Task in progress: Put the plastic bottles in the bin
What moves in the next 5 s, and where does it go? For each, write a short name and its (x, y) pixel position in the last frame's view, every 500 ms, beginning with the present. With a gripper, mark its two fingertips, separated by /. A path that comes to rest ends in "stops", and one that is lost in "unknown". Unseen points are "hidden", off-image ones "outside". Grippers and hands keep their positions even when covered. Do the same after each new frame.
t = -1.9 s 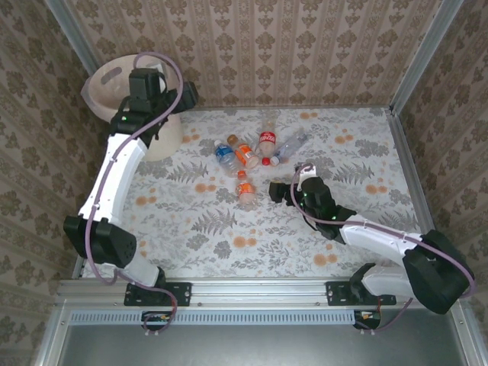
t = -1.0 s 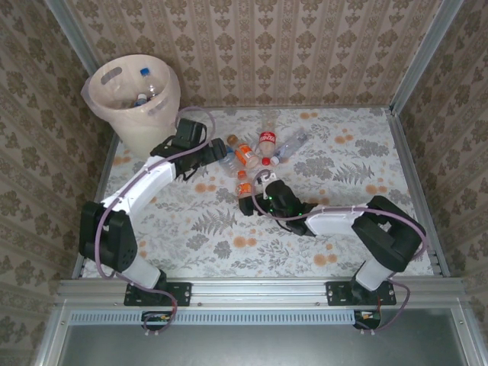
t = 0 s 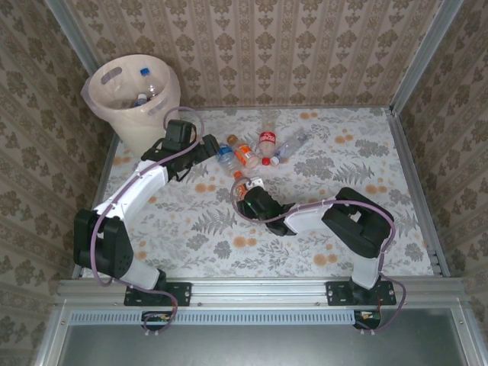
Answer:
orange-label bottle with orange cap: (243, 190) (252, 185) (256, 176) (256, 165) (256, 161) (254, 160) (245, 159) (215, 130) (181, 97) (138, 75) (112, 67)
robot's left gripper: (189, 158)/(213, 146) (202, 156)/(223, 145) (227, 154)/(244, 149) (248, 161)/(265, 158) (256, 161)/(267, 157) (256, 160)/(264, 157) (249, 158)/(256, 155) (220, 127)/(229, 124) (179, 90)/(189, 86) (135, 58)/(148, 53) (89, 54)/(103, 47)
robot's right gripper: (242, 201)/(256, 197) (250, 198)/(263, 194) (255, 185)/(267, 182) (253, 180)/(264, 176) (251, 173)/(263, 168) (247, 179)/(265, 169) (269, 176)/(292, 166) (287, 174)/(313, 167) (287, 174)/(313, 167) (287, 175)/(313, 168) (286, 177)/(312, 170)

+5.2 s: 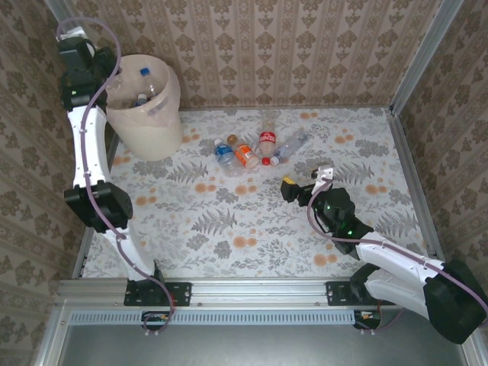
orange-label bottle with orange cap: (106, 65) (120, 86) (128, 98) hidden hidden (126, 97) stops
clear bottle with white cap: (290, 146) (290, 146) (290, 146) (290, 146) (290, 146) (290, 146) (290, 146) (290, 146) (290, 146) (298, 159) (300, 167)
robot's left gripper: (92, 60)/(106, 54) (111, 79)/(127, 71) (116, 83)/(139, 69) (128, 84)/(151, 72) (143, 92)/(167, 81) (180, 111)/(204, 102) (175, 141)/(199, 130) (157, 150)/(180, 136) (158, 153)/(181, 139) (162, 153)/(184, 139) (191, 151)/(211, 143)
robot's right gripper: (286, 177)/(311, 171) (286, 177)/(311, 171) (286, 177)/(311, 171) (287, 179)/(312, 175) (300, 167)/(324, 170) (302, 157)/(325, 165) (295, 134)/(316, 147) (291, 129)/(311, 140) (291, 138)/(307, 147) (299, 149)/(310, 155) (297, 149)/(305, 156)

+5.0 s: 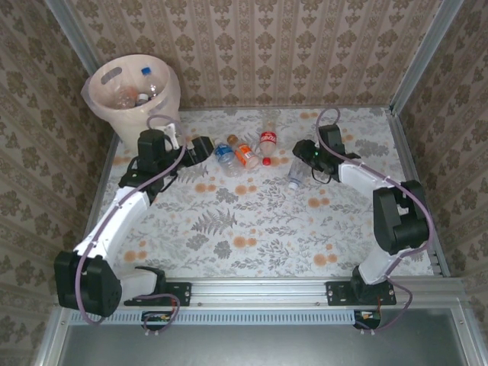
clear bottle with white cap: (300, 167) (293, 160) (286, 153) (280, 146) (273, 144) (251, 139) (208, 109) (172, 87) (151, 88) (130, 88) (117, 88)
robot's left gripper: (190, 151)/(211, 143) (242, 162)/(261, 167) (265, 162)/(286, 175) (273, 169)/(284, 176) (271, 166)/(281, 171) (250, 158)/(261, 162) (216, 134)/(229, 135) (161, 91)/(177, 87) (117, 80)/(131, 73) (99, 89)/(113, 83) (86, 89)/(112, 80)
robot's right gripper: (297, 149)/(306, 155) (287, 145)/(293, 151) (274, 147)/(281, 153) (274, 142)/(280, 148) (275, 139)/(283, 148) (281, 131)/(294, 143) (297, 145)/(315, 158) (307, 151)/(326, 165) (311, 152)/(329, 166) (315, 156)/(333, 170) (315, 156)/(333, 170)

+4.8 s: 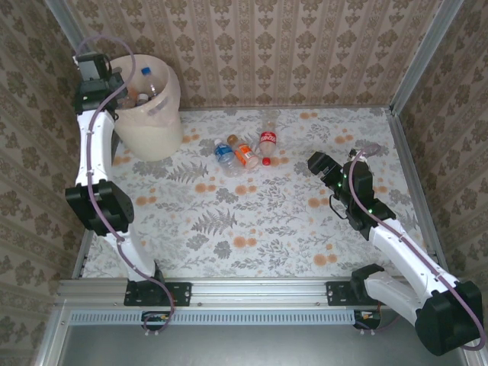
clear bottle with white cap: (117, 88) hidden (117, 100) (117, 100) (117, 100) (117, 100) (117, 100) (117, 100) (117, 100) hidden hidden
blue-label water bottle: (226, 157) (226, 157) (226, 157) (226, 157) (226, 157) (222, 158) (220, 157) (215, 148) (214, 117) (185, 85) (149, 54)
orange-label bottle with brown cap: (244, 153) (244, 153) (244, 153) (244, 153) (244, 153) (243, 153) (241, 154) (236, 157) stops
robot's left gripper: (89, 91)/(113, 83) (98, 87)/(128, 79) (152, 93)/(182, 85) (190, 138)/(214, 127) (210, 163)/(231, 153) (214, 167)/(231, 160) (215, 166)/(228, 162) (210, 156)/(223, 153) (209, 130)/(221, 126) (194, 83)/(208, 81) (138, 58)/(155, 55)
robot's right gripper: (315, 156)/(333, 170) (316, 156)/(334, 170) (316, 158)/(335, 172) (315, 161)/(336, 173) (318, 162)/(339, 174) (316, 166)/(337, 177) (312, 167)/(333, 177) (304, 170)/(326, 177) (293, 166)/(316, 171) (288, 159)/(311, 162) (288, 159)/(311, 162)

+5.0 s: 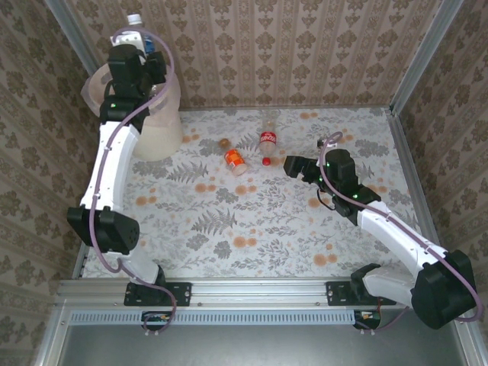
blue-label water bottle: (149, 54) (118, 55) (108, 61) (113, 81) stops
robot's left gripper: (139, 58)/(156, 55) (98, 57)/(116, 57) (86, 59)/(104, 61) (81, 59)/(113, 62) (92, 60)/(125, 59) (156, 83)/(187, 81) (191, 124)/(218, 117) (214, 155)/(237, 145) (225, 163)/(245, 153) (229, 163)/(246, 158) (229, 164)/(242, 161)
robot's right gripper: (288, 159)/(311, 162) (291, 159)/(315, 163) (292, 163)/(316, 166) (291, 163)/(316, 166) (291, 163)/(316, 166) (290, 166)/(315, 170) (293, 166)/(317, 170) (297, 170)/(321, 175) (302, 172)/(326, 176) (301, 174)/(325, 179) (296, 174)/(320, 177)

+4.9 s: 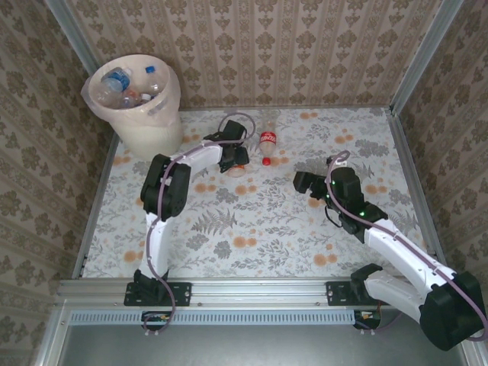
orange-label bottle with brown cap: (235, 159) (225, 162) (197, 137) (168, 111) (142, 85) (131, 69) (139, 85) (147, 97) (151, 99) (154, 100) (156, 101)
cream bin with plastic liner: (137, 107) (137, 107) (137, 107) (137, 107) (137, 107) (137, 107) (139, 108) (146, 115) stops
robot's left gripper: (229, 163)/(242, 160) (219, 167)/(232, 164) (203, 157)/(216, 152) (183, 143)/(197, 139) (131, 88)/(148, 83) (123, 75)/(140, 71) (137, 92)/(152, 87) (136, 101)/(154, 93) (131, 92)/(157, 80) (143, 100)/(167, 88) (161, 118)/(182, 105)
robot's right gripper: (299, 174)/(323, 179) (288, 173)/(310, 176) (277, 172)/(299, 176) (265, 167)/(287, 172) (262, 164)/(285, 169) (270, 165)/(293, 170) (272, 166)/(295, 172) (272, 167)/(295, 172) (272, 168)/(295, 174) (265, 164)/(286, 169) (260, 159)/(276, 163)

